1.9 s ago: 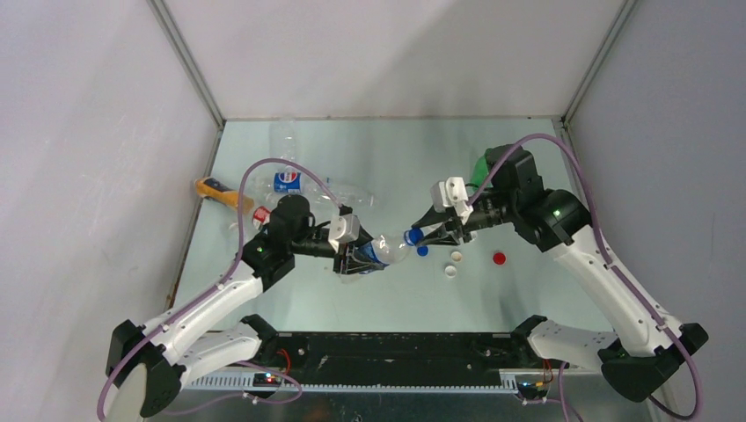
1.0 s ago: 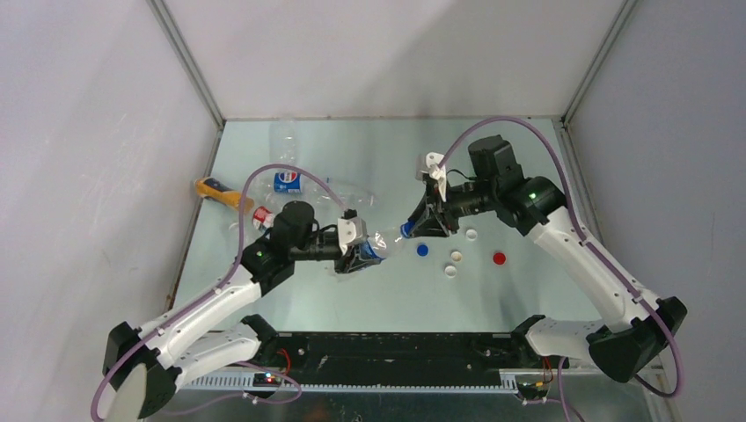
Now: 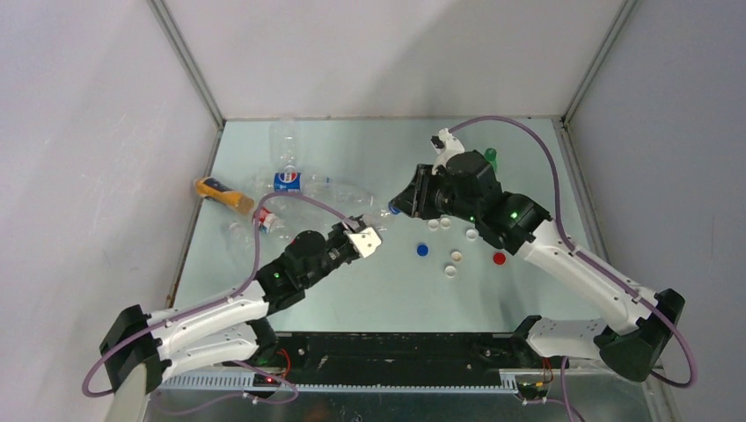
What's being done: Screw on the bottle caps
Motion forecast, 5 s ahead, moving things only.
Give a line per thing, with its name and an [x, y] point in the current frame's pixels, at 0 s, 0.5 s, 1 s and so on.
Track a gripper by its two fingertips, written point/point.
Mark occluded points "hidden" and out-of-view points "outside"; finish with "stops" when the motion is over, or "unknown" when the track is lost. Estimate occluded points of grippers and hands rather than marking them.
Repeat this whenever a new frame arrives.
clear bottle with blue label: [360, 231] [358, 226] [349, 223] [360, 235] [364, 240] [364, 241] [358, 241] [335, 231] [315, 226] [296, 223] [295, 222]
blue bottle cap: [395, 206] [390, 196] [378, 190] [393, 211] [399, 220] [399, 224] [401, 232] [408, 250] hidden hidden [390, 280]
robot's left gripper: [368, 217]/[375, 229] [365, 212]/[375, 223] [356, 214]/[365, 223] [372, 231]/[377, 244] [370, 238]/[374, 251] [371, 238]/[374, 252] [369, 244]/[371, 258] [345, 230]/[350, 242] [303, 208]/[314, 218] stops
robot's right gripper: [393, 203]/[400, 203] [377, 209]/[397, 211] [402, 206]/[427, 197] [407, 216]/[420, 193] [402, 226]/[409, 207] [397, 227]/[402, 215] [401, 227]/[403, 221] [411, 248]/[412, 241] [386, 283]/[388, 276] [388, 285]/[390, 268] [399, 281]/[410, 257]

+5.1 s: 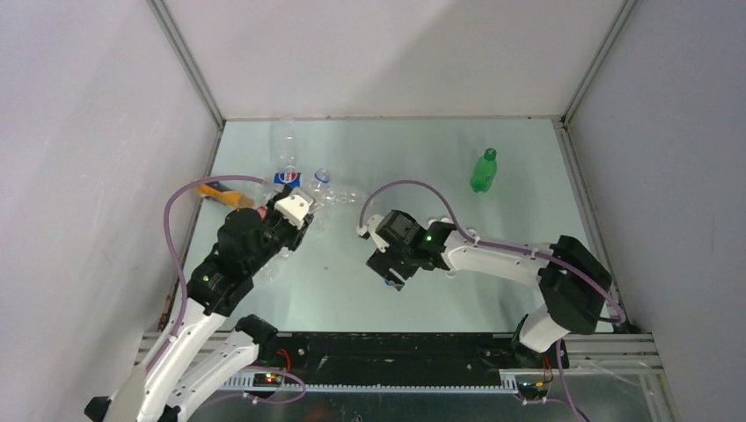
clear bottle with blue label: [295, 222] [289, 218] [290, 221] [293, 224] [309, 230] [331, 238] [349, 246] [355, 252] [357, 255] stops
blue bottle cap: [390, 280] [390, 280] [390, 280] [390, 280] hidden hidden [410, 222] [403, 234] [398, 241] [399, 246] [394, 240]
robot's left gripper: [300, 206]/[312, 215] [295, 205]/[307, 213] [295, 209]/[307, 217] [295, 211]/[307, 219] [318, 219]/[328, 230] [346, 234]/[351, 248] [363, 242]/[364, 256] [367, 250]/[367, 264] [367, 254]/[367, 269] [369, 261]/[368, 275] [365, 256]/[366, 270]
robot's right gripper: [391, 281]/[407, 258] [383, 278]/[406, 277] [385, 274]/[400, 277] [389, 278]/[399, 279] [380, 254]/[390, 252] [411, 213]/[417, 207] [409, 226]/[410, 214] [402, 240]/[401, 228] [398, 247]/[396, 234] [400, 250]/[397, 238] [395, 245]/[394, 234]

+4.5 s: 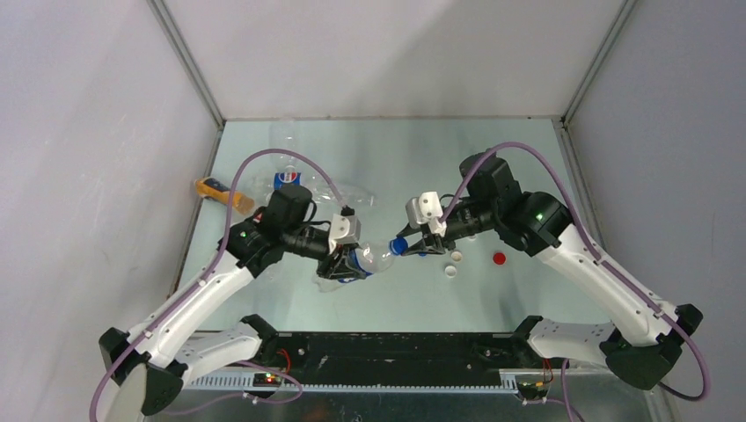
clear bottle with blue label: [358, 263] [354, 258] [355, 241] [355, 238] [358, 237] [367, 250] [368, 255] [368, 251] [365, 237] [362, 235] [367, 247]
blue bottle cap: [399, 246] [394, 239] [390, 227] hidden [394, 216] [406, 237] [406, 242] [406, 238] [402, 221] [397, 213] [406, 234]
robot's left gripper: [369, 262]/[368, 276] [365, 255]/[365, 269] [361, 237]/[366, 250] [364, 220]/[371, 232] [370, 228]/[374, 242] [379, 248]/[379, 262] [378, 252]/[378, 266] [379, 250]/[379, 264] [372, 231]/[377, 244] [362, 223]/[368, 235] [377, 245]/[378, 260]
robot's right gripper: [400, 251]/[397, 238] [395, 244]/[394, 233] [388, 228]/[395, 225] [378, 214]/[401, 216] [409, 226]/[421, 194] [414, 248]/[412, 218] [408, 247]/[406, 228] [406, 246]/[405, 233] [399, 225]/[406, 220] [398, 221]/[419, 205] [412, 249]/[414, 217]

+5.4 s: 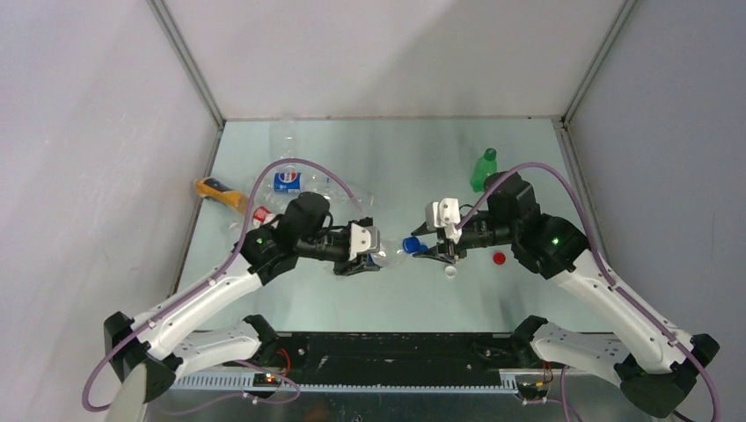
clear bottle with blue label: [369, 253] [368, 245] [367, 237] [370, 246] [370, 251] [371, 254] [366, 251] [366, 242] [372, 252] stops
blue bottle cap: [411, 245] [407, 234] [403, 224] [409, 233] [411, 242] [411, 247] [405, 242] [401, 229] [410, 244] stops
robot's left gripper: [380, 253]/[380, 267] [379, 250]/[379, 264] [372, 230]/[375, 244] [376, 244]/[377, 257] [379, 250]/[378, 264] [379, 252]/[378, 266] [374, 248]/[375, 262] [368, 233]/[372, 246] [381, 248]/[381, 263] [382, 257]/[381, 271] [381, 255]/[380, 270]
robot's right gripper: [413, 253]/[411, 235] [410, 248]/[410, 237] [403, 235]/[412, 224] [414, 247]/[416, 223] [415, 253]/[413, 234] [414, 252]/[413, 239] [406, 245]/[408, 235] [400, 231]/[412, 221] [421, 259]/[421, 228] [414, 262]/[411, 242] [411, 254]/[411, 248]

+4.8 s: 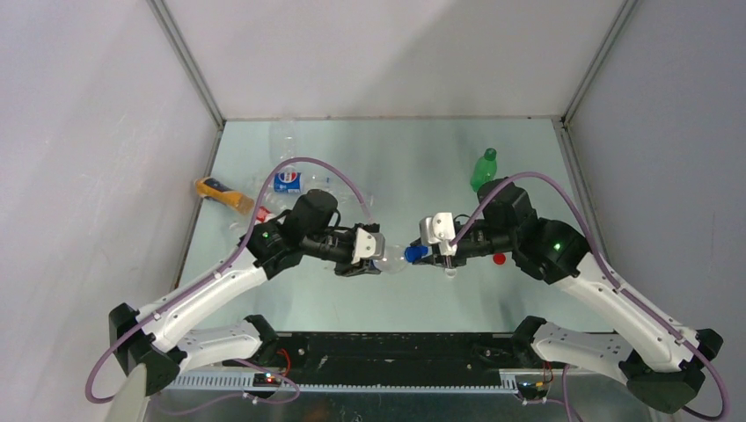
clear bottle with blue label: [373, 259] [368, 250] [367, 236] [369, 245] [370, 252] [368, 252] [372, 247] stops
blue bottle cap: [413, 254] [406, 240] [401, 218] [407, 232] [410, 243] [408, 243] [409, 234] [412, 232] [413, 240] [414, 247] [413, 236]
robot's left gripper: [382, 257]/[381, 272] [377, 242]/[379, 256] [369, 223]/[376, 235] [376, 230]/[379, 244] [382, 250]/[382, 264] [382, 252]/[382, 266] [383, 238]/[388, 252] [376, 224]/[383, 236] [386, 243]/[388, 257] [387, 252]/[387, 266] [387, 254]/[387, 268]
robot's right gripper: [412, 259]/[411, 247] [405, 241]/[409, 235] [399, 218]/[412, 214] [416, 246]/[422, 213] [412, 251]/[412, 230] [409, 247]/[408, 240] [410, 231]/[416, 228] [417, 223]/[436, 206] [418, 248]/[421, 220] [413, 257]/[413, 235] [412, 253]/[411, 242]

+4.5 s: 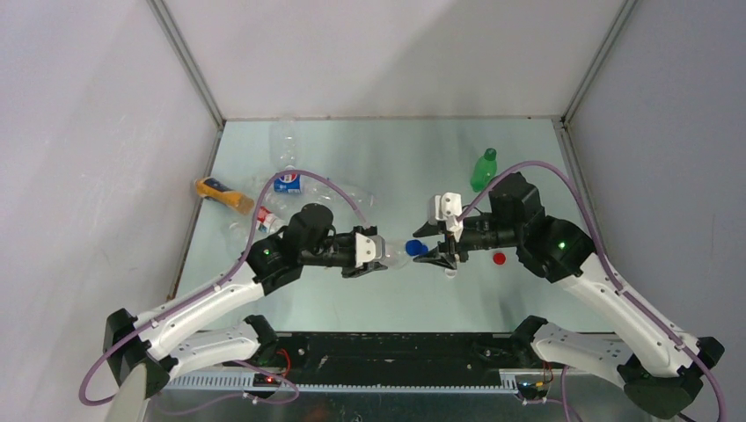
clear bottle with blue label: [373, 254] [375, 249] [377, 245] [383, 236] [388, 231] [389, 231] [419, 220] [484, 195] [513, 185] [510, 179] [508, 181]
blue bottle cap: [414, 247] [413, 236] [412, 224] [407, 205] [404, 194] [406, 192] [435, 181] [484, 163] hidden hidden hidden
robot's left gripper: [387, 252]/[387, 266] [387, 254]/[387, 268] [389, 241]/[394, 254] [394, 218]/[403, 230] [398, 217]/[407, 228] [400, 219]/[408, 230] [386, 205]/[410, 232] [347, 202]/[378, 219] [324, 195]/[358, 213] stops
robot's right gripper: [413, 257]/[413, 236] [411, 253]/[411, 242] [408, 229]/[416, 224] [400, 207]/[421, 194] [397, 198]/[409, 190] [393, 197]/[405, 189] [407, 188]/[417, 182] [506, 155]/[520, 155] [524, 150]/[536, 151] [521, 143]/[532, 145] [510, 144]/[541, 147]

